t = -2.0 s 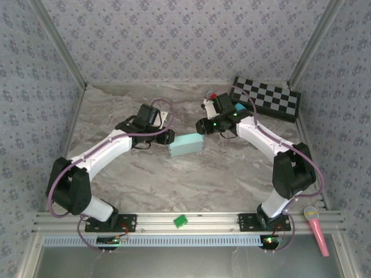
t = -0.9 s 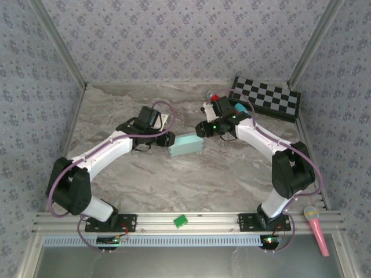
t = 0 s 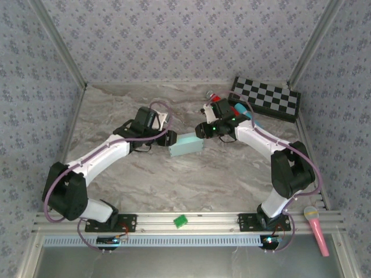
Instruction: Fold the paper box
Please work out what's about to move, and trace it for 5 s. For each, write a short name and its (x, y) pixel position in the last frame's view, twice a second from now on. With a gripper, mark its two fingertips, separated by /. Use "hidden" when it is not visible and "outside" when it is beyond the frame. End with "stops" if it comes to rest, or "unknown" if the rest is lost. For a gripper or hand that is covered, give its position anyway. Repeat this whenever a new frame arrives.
robot's left gripper: (167, 137)/(175, 138) (165, 137)/(174, 137) (165, 138)/(174, 139) (164, 140)/(173, 140) (164, 141)/(173, 142) (161, 142)/(169, 143) (162, 142)/(169, 143) (162, 142)/(169, 143) (160, 133)/(171, 136) (161, 129)/(172, 133) (162, 128)/(173, 133)

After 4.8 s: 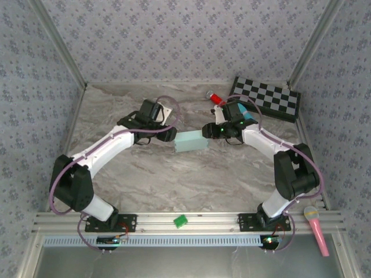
light blue paper box: (191, 141) (191, 141) (191, 141) (191, 141) (191, 141) (189, 138) (170, 131) (162, 129) (165, 132) (169, 135) (170, 137)
robot's left gripper: (162, 129)/(173, 133) (162, 128)/(174, 133) (164, 127)/(176, 134) (174, 125)/(185, 139) (182, 130)/(190, 143) (182, 133)/(186, 140) (165, 124)/(169, 132) (158, 124)/(162, 132) (163, 130)/(167, 138) (166, 132)/(171, 144) (165, 132)/(173, 149)
robot's right gripper: (203, 133)/(210, 133) (206, 131)/(213, 131) (207, 134)/(214, 134) (207, 132)/(214, 132) (221, 136)/(228, 137) (223, 137)/(230, 138) stops

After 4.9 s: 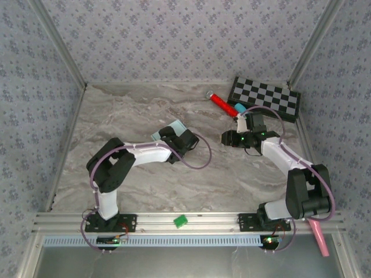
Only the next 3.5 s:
robot's left gripper: (165, 132)/(173, 148) (155, 126)/(170, 139) (116, 129)/(137, 128) (101, 135)/(122, 130) (103, 139)/(123, 137) (108, 133)/(128, 133) stops
robot's right gripper: (222, 139)/(230, 140) (224, 140)/(232, 141) (233, 139)/(241, 141) (253, 129)/(263, 133) (254, 130)/(267, 132) (247, 130)/(261, 129) (246, 132)/(265, 132) (248, 132)/(268, 133)

